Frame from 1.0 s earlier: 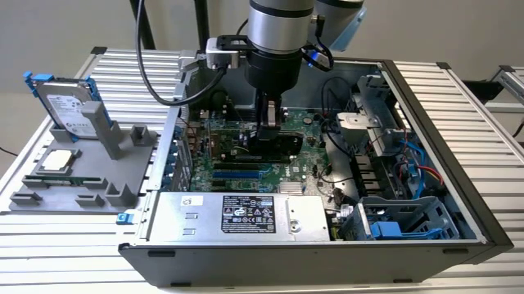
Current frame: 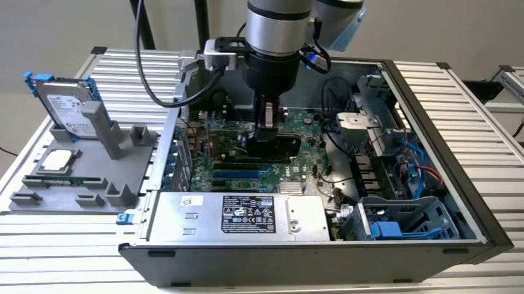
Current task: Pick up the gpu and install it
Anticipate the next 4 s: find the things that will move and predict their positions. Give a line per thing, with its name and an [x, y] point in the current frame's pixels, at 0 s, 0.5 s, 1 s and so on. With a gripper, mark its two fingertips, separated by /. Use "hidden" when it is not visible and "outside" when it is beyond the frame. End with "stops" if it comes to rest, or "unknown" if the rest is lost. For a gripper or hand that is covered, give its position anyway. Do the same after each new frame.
graphics card with black cooler: [253, 145] [250, 146] [247, 148] [244, 149] [243, 150] [242, 151] [240, 153] stops
gripper: [259, 144]/[259, 144] [255, 145]/[255, 145] [254, 147]/[254, 147] [252, 148]/[252, 148] [250, 150]/[250, 150] [250, 151]/[250, 151] [249, 153]/[249, 153] stops

